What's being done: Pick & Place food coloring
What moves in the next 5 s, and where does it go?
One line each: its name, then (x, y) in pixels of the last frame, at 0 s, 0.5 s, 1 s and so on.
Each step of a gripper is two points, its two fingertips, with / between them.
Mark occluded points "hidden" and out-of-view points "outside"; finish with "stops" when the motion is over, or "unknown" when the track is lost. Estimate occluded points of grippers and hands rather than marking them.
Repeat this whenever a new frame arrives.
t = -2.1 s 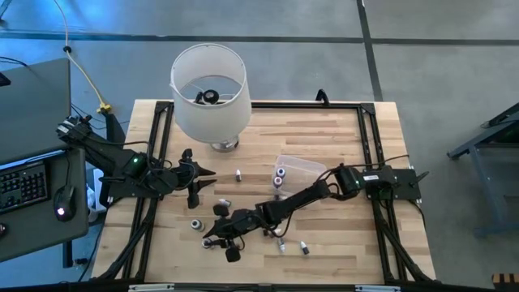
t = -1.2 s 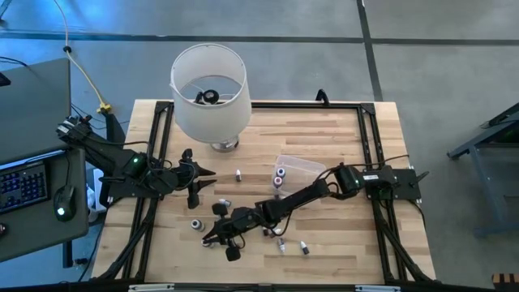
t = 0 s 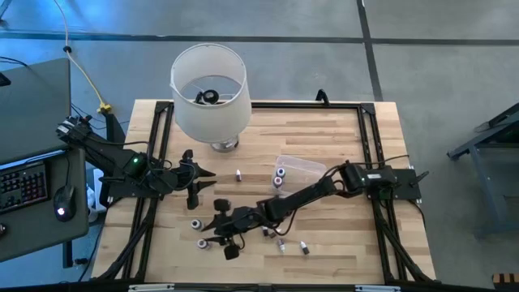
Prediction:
large food coloring bottle: (204, 245) (204, 244) (204, 244) (204, 244) (204, 244) (204, 244) (210, 239) (218, 233) (238, 213) (279, 174) (281, 167)
robot's left gripper: (216, 175)/(217, 181) (216, 175)/(217, 181) (216, 182)/(216, 188) (205, 215)/(201, 221) (205, 242)/(201, 248) (208, 243)/(205, 249) (206, 240)/(203, 245) (207, 240)/(206, 241) (246, 205)/(246, 207) (280, 169)/(280, 171) (289, 148)/(289, 150)
robot's right gripper: (203, 240)/(202, 232) (201, 246)/(198, 235) (201, 244)/(200, 236) (210, 237)/(208, 228) (240, 220)/(240, 210) (242, 226)/(242, 216) (242, 225)/(242, 216) (243, 226)/(243, 216) (286, 201)/(287, 192) (305, 207)/(307, 199) (312, 194)/(314, 187)

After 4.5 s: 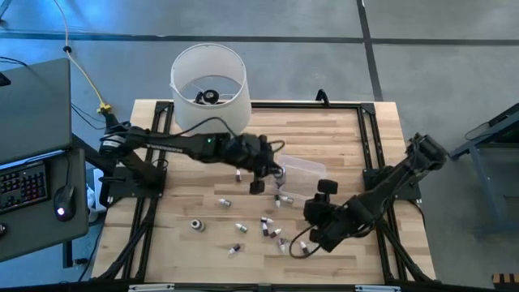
large food coloring bottle: (279, 174) (281, 167) (282, 160) hidden hidden hidden hidden (276, 163) stops
robot's left gripper: (280, 169)/(280, 171) (289, 148)/(289, 150) (288, 148)/(288, 149) (289, 153)/(290, 155) (285, 156)/(286, 157) (281, 155)/(282, 159) (287, 157)/(288, 162) (254, 175)/(254, 181) (210, 183)/(211, 189) (201, 177)/(202, 183) (201, 177)/(202, 182)
robot's right gripper: (305, 207)/(307, 199) (312, 194)/(314, 187) (311, 193)/(312, 186) (310, 193)/(311, 186) (309, 194)/(310, 187) (309, 194)/(310, 187) (309, 193)/(310, 185) (308, 197)/(309, 189) (280, 218)/(278, 208) (220, 225)/(219, 211) (194, 228)/(193, 215)

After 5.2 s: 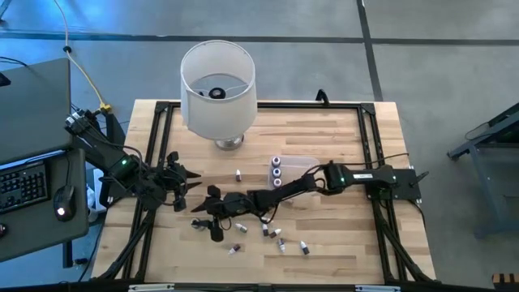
large food coloring bottle: (198, 225) (199, 225) (197, 227) (209, 210) (254, 195) (283, 176) (286, 165) stops
robot's right gripper: (192, 224)/(192, 213) (193, 225)/(192, 216) (192, 222)/(192, 221) (202, 215)/(202, 213) (250, 187)/(250, 185) (284, 169)/(285, 167) (282, 161)/(283, 159) (279, 159)/(282, 154) (279, 163)/(282, 155) (289, 225)/(289, 216) (294, 234)/(299, 226)

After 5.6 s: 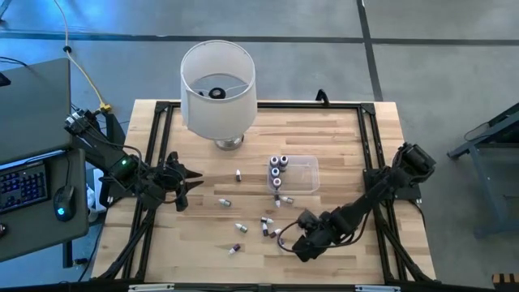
robot's left gripper: (202, 176)/(204, 181) (202, 175)/(204, 180) (202, 175)/(204, 180) (202, 174)/(204, 180) (202, 174)/(204, 180) (201, 179)/(202, 185) (208, 193)/(208, 199) (216, 201)/(216, 207) (221, 195)/(221, 201) (223, 189)/(223, 194) (223, 187)/(224, 192)
robot's right gripper: (301, 243)/(307, 237) (302, 251)/(309, 245) (304, 241)/(307, 238) (298, 197)/(301, 194) (300, 173)/(302, 170) (296, 175)/(300, 170) (294, 181)/(299, 175) (278, 214)/(279, 205) (285, 208)/(287, 197) (287, 204)/(289, 193) (288, 206)/(289, 201)

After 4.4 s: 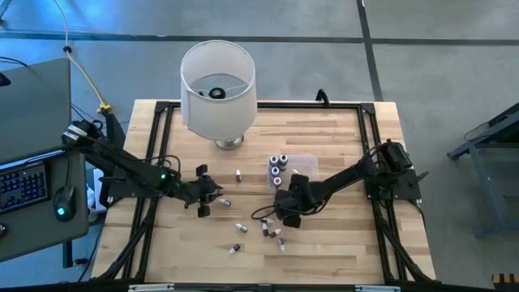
small food coloring bottle: (225, 203) (225, 203) (225, 203) (225, 203) (226, 203) (229, 204) (231, 204) (261, 204) hidden hidden hidden
robot's left gripper: (223, 189)/(223, 195) (223, 187)/(224, 192) (223, 189)/(224, 194) (223, 190)/(224, 196) (223, 197)/(222, 203) (225, 199)/(224, 208) (230, 204)/(229, 207) (267, 200)/(266, 204) (297, 178)/(297, 182) (299, 177)/(299, 183) (291, 165)/(291, 173)
robot's right gripper: (287, 204)/(289, 194) (288, 206)/(289, 200) (294, 183)/(296, 179) (299, 175)/(301, 171) (296, 181)/(300, 173) (291, 193)/(293, 184) (296, 204)/(298, 195) (303, 202)/(304, 193) (320, 216)/(322, 209) stops

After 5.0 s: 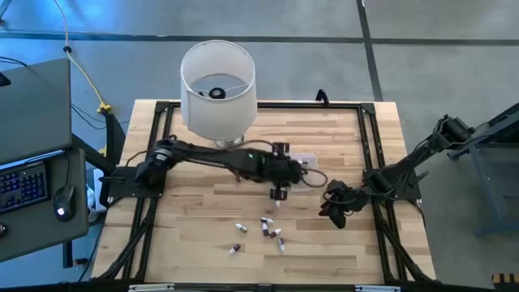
small food coloring bottle: (238, 176) hidden (238, 176) (238, 176) (238, 176) (238, 176) (238, 176) (241, 175) (273, 172) (287, 178) (296, 182)
robot's left gripper: (291, 165)/(291, 173) (254, 154)/(254, 164) (241, 177)/(242, 185) (237, 173)/(240, 179) (237, 171)/(241, 177) (236, 171)/(240, 176) (236, 172)/(240, 177) (240, 174)/(242, 176) (275, 167)/(276, 171) (297, 173)/(298, 177) (297, 173)/(298, 181)
robot's right gripper: (319, 215)/(320, 208) (313, 213)/(313, 205) (310, 205)/(311, 198) stops

